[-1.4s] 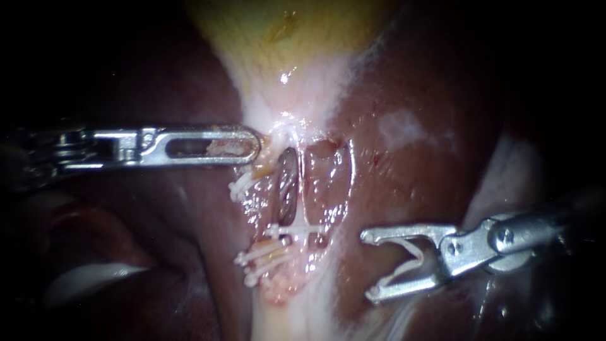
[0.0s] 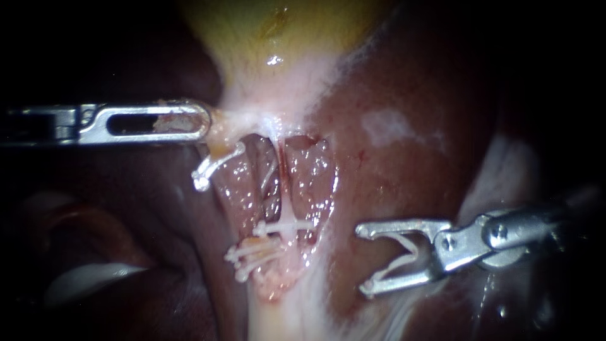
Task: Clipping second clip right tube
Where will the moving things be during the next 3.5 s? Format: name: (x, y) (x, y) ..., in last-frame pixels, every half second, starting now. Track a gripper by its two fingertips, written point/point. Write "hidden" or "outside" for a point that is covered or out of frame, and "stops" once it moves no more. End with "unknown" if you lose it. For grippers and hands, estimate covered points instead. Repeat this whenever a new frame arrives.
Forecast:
white surgical clip: (395, 256) (361, 224) (324, 199) (303, 201) (290, 216) (286, 221) stops
right gripper: (357, 229)/(362, 289) (328, 202)/(325, 253) (296, 178)/(290, 224) (276, 182)/(269, 224) (263, 199)/(256, 241) (258, 209)/(253, 240) (254, 216)/(251, 234) (252, 221)/(250, 231)

